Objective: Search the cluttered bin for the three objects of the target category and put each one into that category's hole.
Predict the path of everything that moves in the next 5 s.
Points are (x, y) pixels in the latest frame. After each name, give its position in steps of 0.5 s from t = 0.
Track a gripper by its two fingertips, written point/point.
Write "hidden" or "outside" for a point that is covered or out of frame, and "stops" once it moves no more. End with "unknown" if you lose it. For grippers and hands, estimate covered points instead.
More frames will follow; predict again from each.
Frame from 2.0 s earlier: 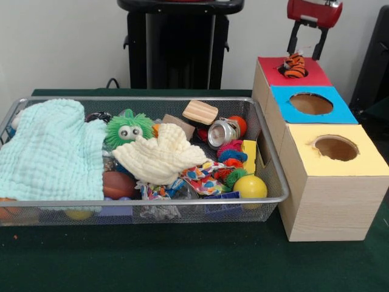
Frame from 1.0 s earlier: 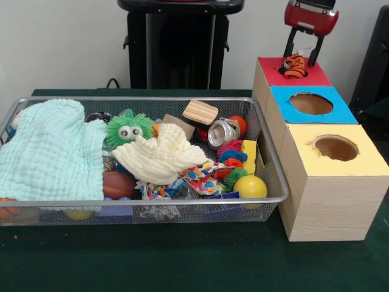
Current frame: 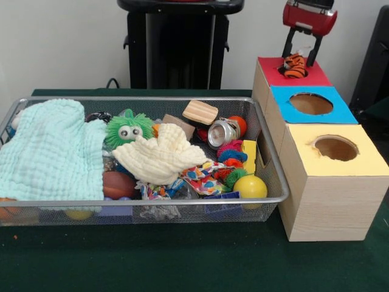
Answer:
orange striped tiger plush: (294, 66) (290, 66) (286, 65) (283, 66) (287, 68) (291, 69) stops
gripper: (303, 64)/(285, 59) (296, 60)/(279, 54) (287, 56)/(269, 50) (285, 57)/(268, 51) (290, 69)/(273, 62) (292, 73)/(275, 66) (294, 69)/(277, 61) (303, 46)/(287, 38) (303, 46)/(286, 38) (295, 60)/(277, 52) (288, 81)/(269, 74)

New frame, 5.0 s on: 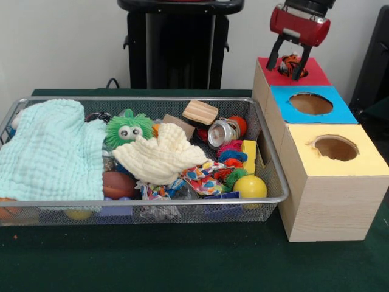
gripper: (288, 75)/(270, 67) (291, 89)/(272, 82) (301, 73)/(282, 67) (302, 65)/(283, 59) (290, 63)/(272, 57) (286, 59)/(268, 54) (283, 65)/(265, 59) (283, 70)/(265, 64) (286, 44)/(269, 38) (275, 53)/(258, 46) (267, 64)/(251, 56)

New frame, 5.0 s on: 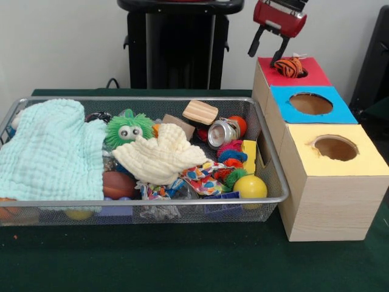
orange striped tiger plush: (289, 67) (289, 67) (289, 67) (290, 67) (291, 67) (291, 67) (294, 67) (299, 62) (297, 64) stops
gripper: (267, 64)/(251, 56) (269, 63)/(252, 56) (270, 63)/(253, 55) (276, 56)/(260, 49) (289, 53)/(271, 47) (298, 73)/(279, 69) (304, 80)/(285, 75) (321, 63)/(301, 60) (323, 56)/(303, 53) stops

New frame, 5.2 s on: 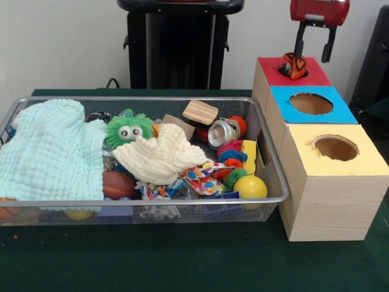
orange striped tiger plush: (295, 66) (295, 67) (294, 68) (302, 56) (297, 65) stops
gripper: (317, 62)/(297, 59) (310, 80)/(290, 77) (310, 80)/(290, 77) (317, 56)/(297, 53) (308, 41)/(289, 36) (303, 43)/(285, 38) (301, 44)/(282, 39) (283, 56)/(264, 51) (282, 64)/(263, 59) (289, 56)/(270, 52) (294, 49)/(275, 46)

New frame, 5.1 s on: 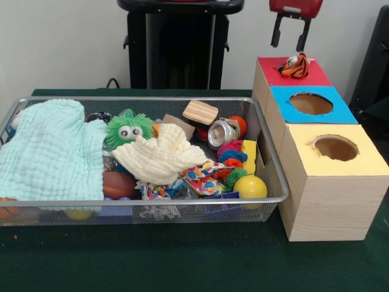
gripper: (294, 50)/(275, 46) (295, 63)/(277, 59) (295, 62)/(277, 58) (300, 50)/(282, 47) (296, 38)/(279, 34) (298, 43)/(280, 39) (299, 45)/(281, 41) (303, 51)/(284, 46) (299, 57)/(280, 52) (295, 59)/(276, 54) (291, 69)/(273, 64)

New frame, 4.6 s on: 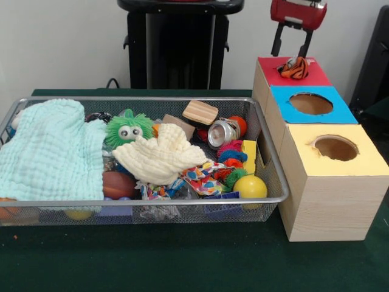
gripper: (294, 60)/(276, 55) (290, 71)/(272, 67) (290, 72)/(272, 67) (285, 71)/(267, 65) (289, 56)/(271, 50) (298, 22)/(280, 16) (249, 62)/(230, 57) (214, 81)/(194, 76) (197, 97)/(177, 91) (179, 116)/(159, 112) (153, 127)/(134, 125)

